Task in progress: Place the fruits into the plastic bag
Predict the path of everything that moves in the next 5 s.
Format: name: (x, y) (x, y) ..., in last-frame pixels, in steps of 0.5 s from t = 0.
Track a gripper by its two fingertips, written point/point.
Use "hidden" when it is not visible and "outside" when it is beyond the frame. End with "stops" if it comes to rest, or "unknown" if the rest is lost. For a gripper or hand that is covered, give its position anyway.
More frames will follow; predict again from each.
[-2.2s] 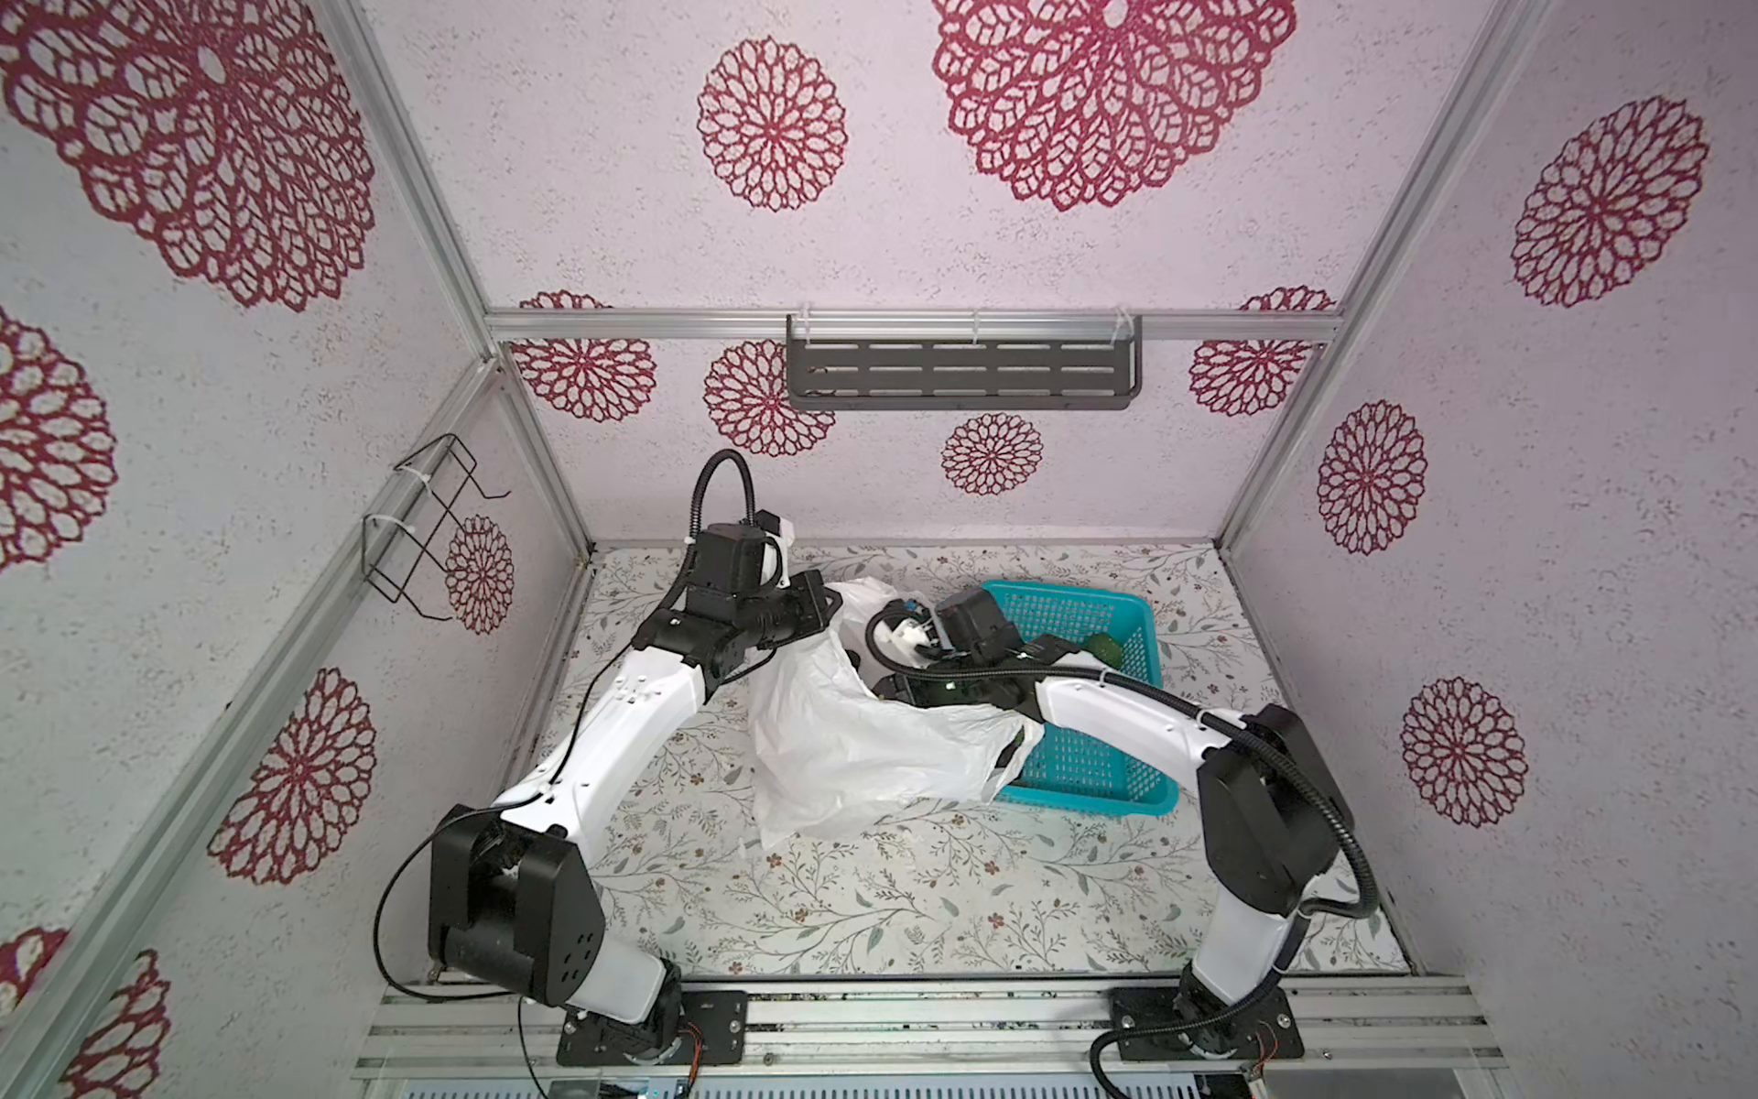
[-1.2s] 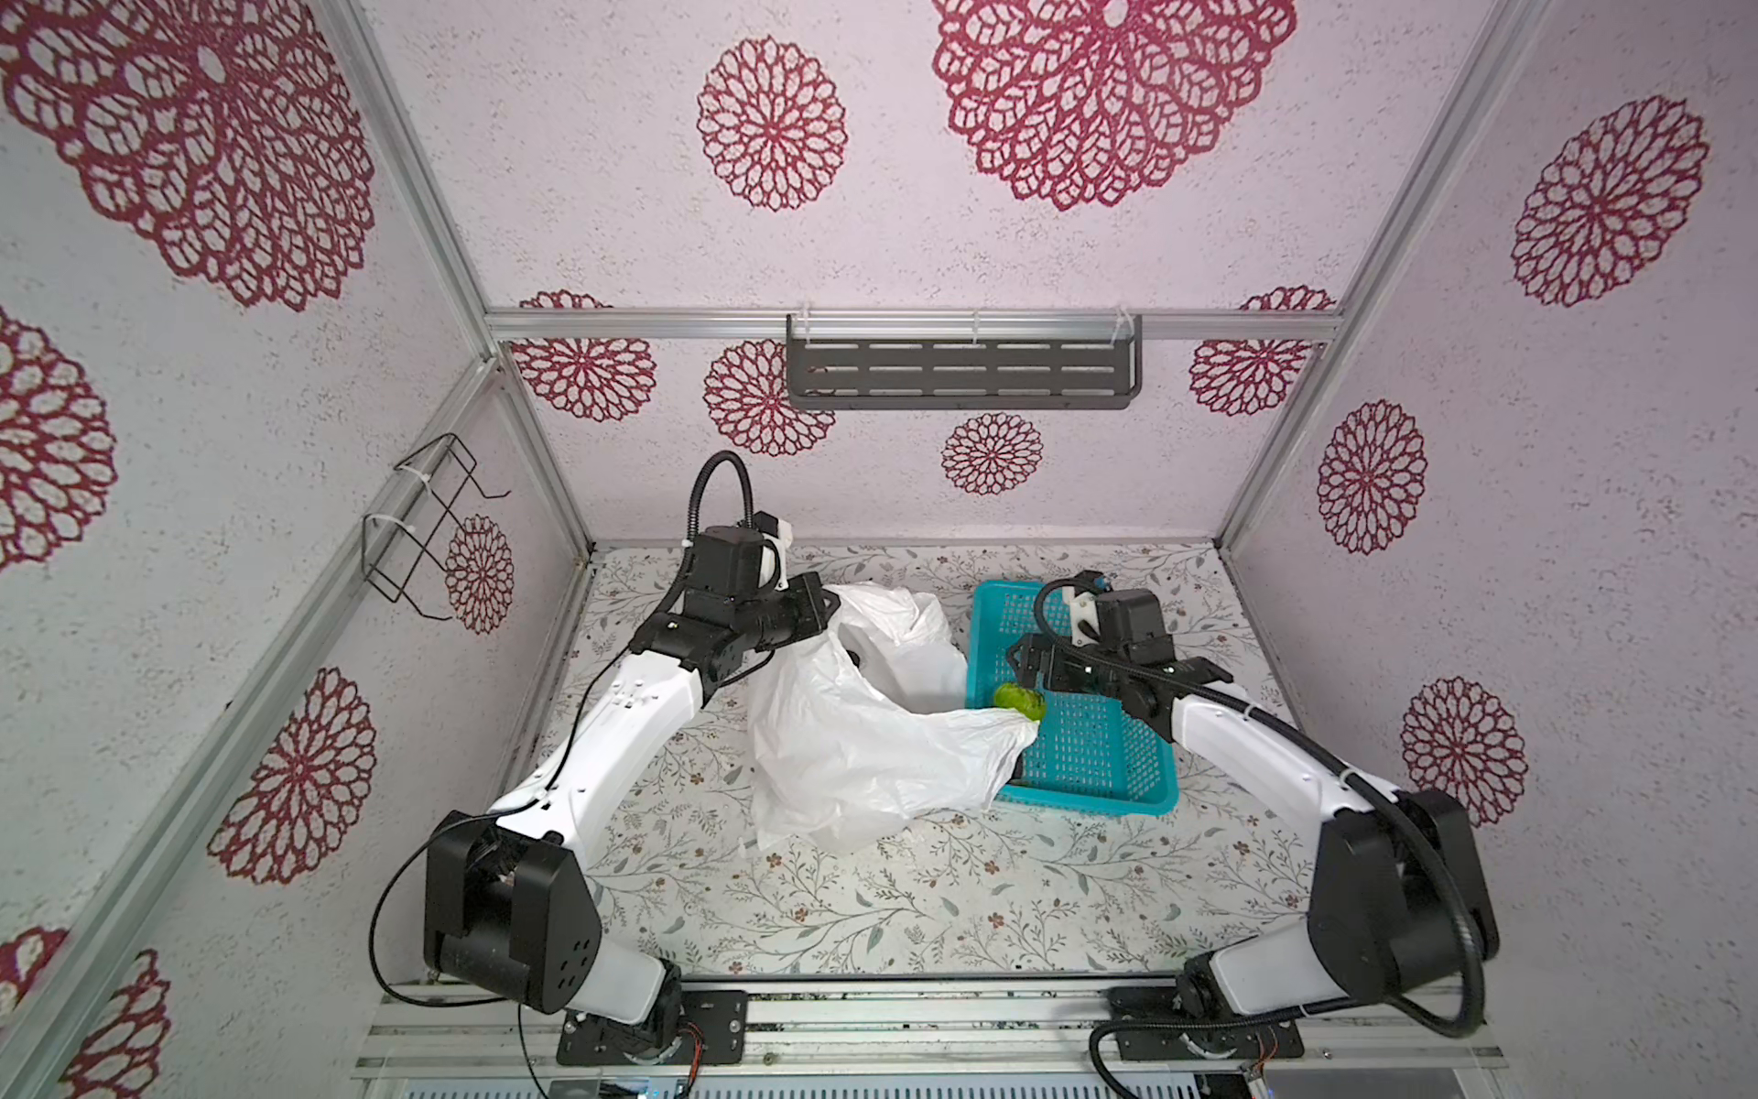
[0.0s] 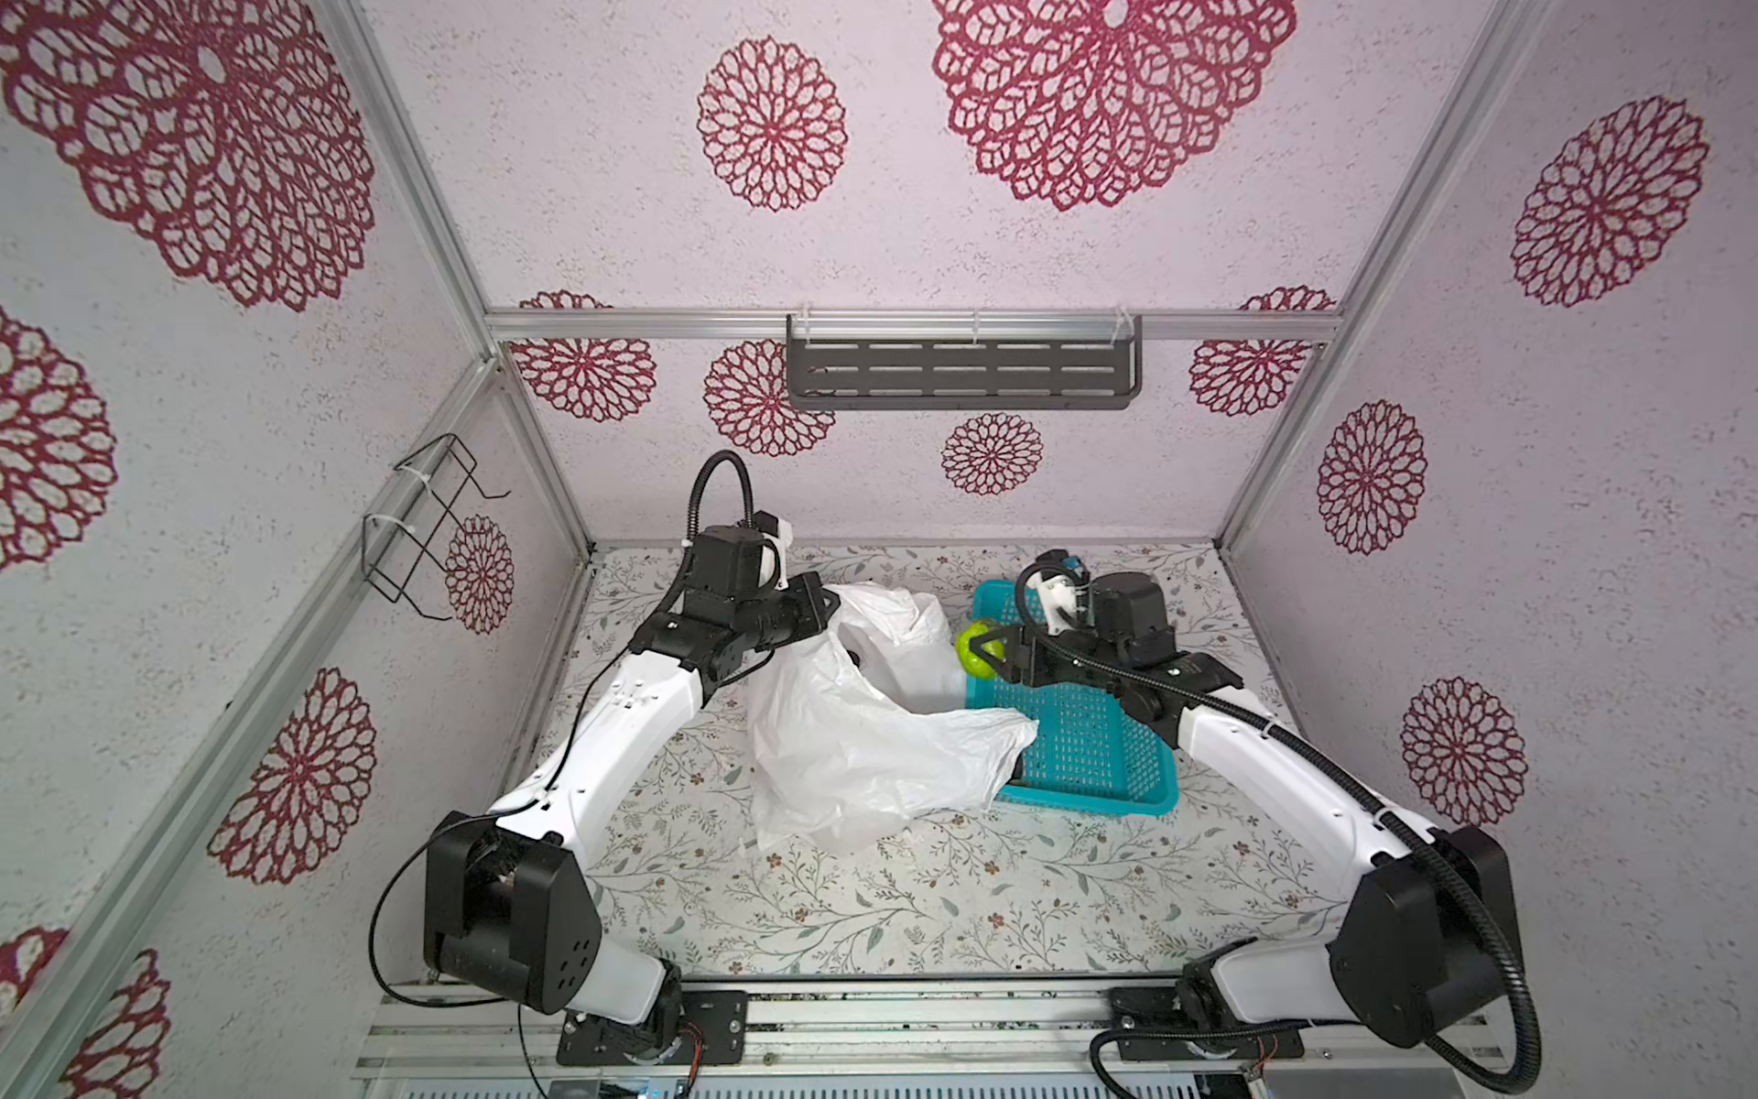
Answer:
robot's right gripper: (972, 647)/(1001, 643) (836, 733)/(864, 714) (939, 662)/(987, 648) (1002, 691)/(1046, 697) (973, 763)/(1012, 765) (988, 718)/(1013, 718) (869, 698)/(890, 689) (850, 707)/(896, 679) (1022, 617)/(1088, 619) (1056, 643)/(1118, 641) (1065, 646)/(1096, 648)

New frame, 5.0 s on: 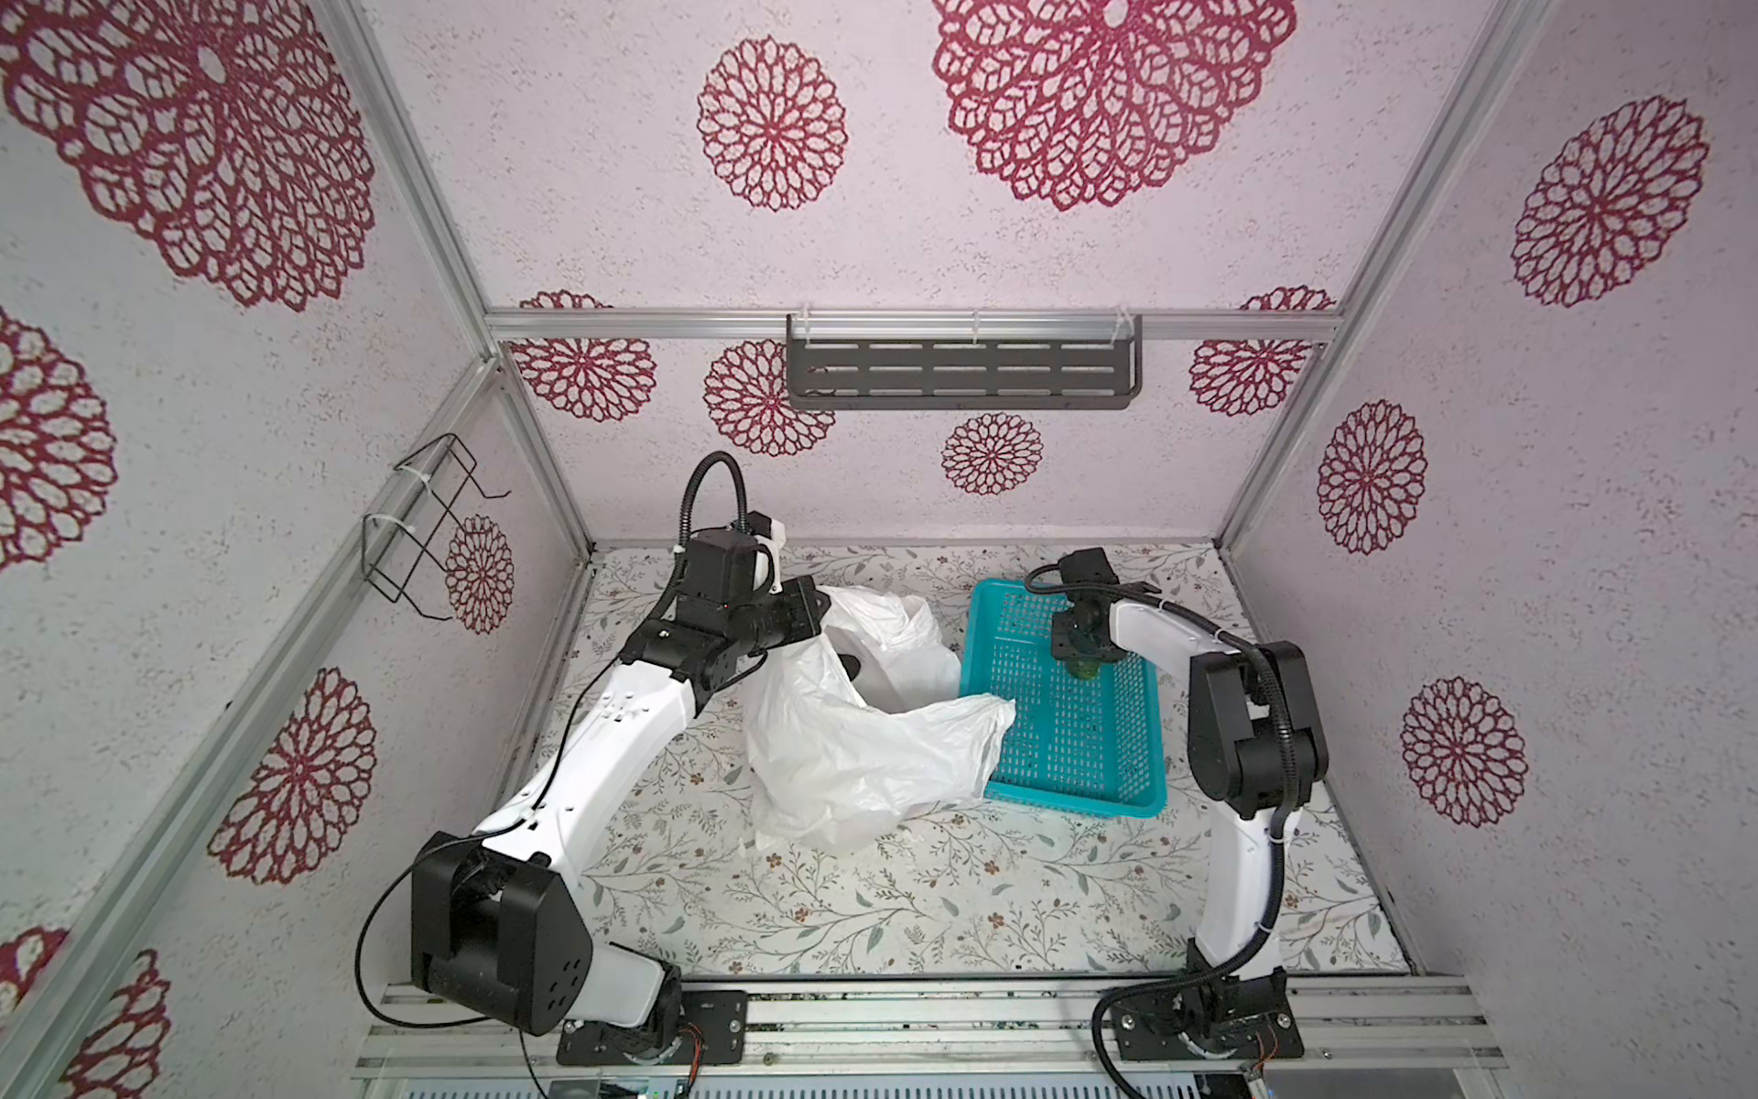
white plastic bag: (862, 720) (862, 720) (862, 720) (862, 720) (864, 720) (866, 720) (868, 719) (858, 713) (828, 691) (855, 665) (903, 668)
dark green avocado: (1085, 657) (1003, 670) (953, 679) hidden hidden hidden hidden hidden hidden hidden hidden
robot's left gripper: (828, 602)/(829, 602) (828, 600)/(830, 600) (829, 601)/(830, 601) (821, 597)/(822, 596) (822, 597)/(823, 597) (825, 599)/(826, 599) (827, 602)/(828, 602) (825, 602)/(826, 601) (815, 595)/(817, 595) (827, 531)/(829, 530) (834, 555)/(836, 555)
robot's right gripper: (1065, 646)/(1096, 648) (1036, 653)/(1057, 656) (860, 701)/(872, 696) (900, 675)/(940, 656) (988, 713)/(1022, 702) (1002, 745)/(1041, 734) (1004, 745)/(1043, 738) (957, 676)/(958, 676) (869, 541)/(870, 540) (926, 533)/(928, 532) (966, 572)/(968, 571)

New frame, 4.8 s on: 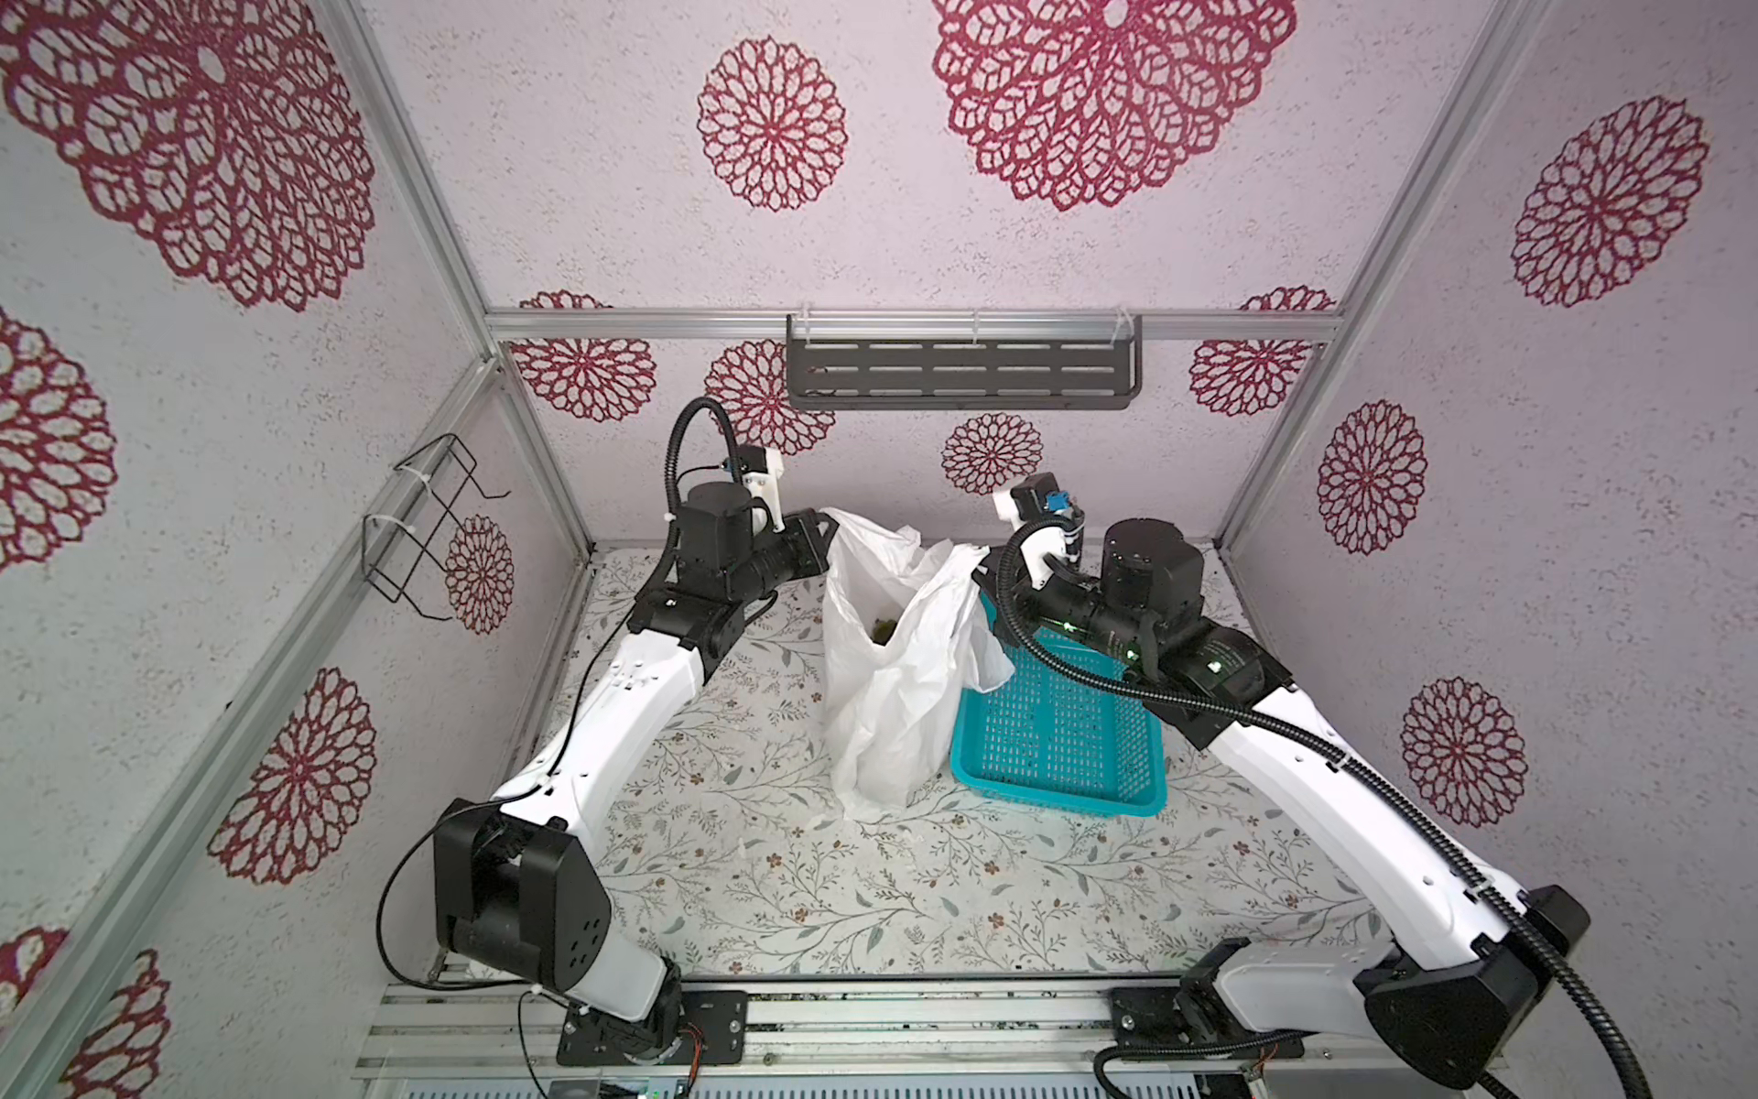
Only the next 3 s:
robot's left gripper: (834, 521)/(835, 521) (829, 576)/(830, 576) (786, 571)/(835, 555) (611, 614)/(680, 570) (541, 741)/(602, 693) (574, 713)/(639, 681) (593, 705)/(658, 680)
robot's right gripper: (960, 558)/(962, 557) (1016, 589)/(1018, 589) (1013, 635)/(1068, 646) (1103, 671)/(1166, 683) (1184, 715)/(1261, 747) (1160, 696)/(1234, 716) (1140, 682)/(1211, 692)

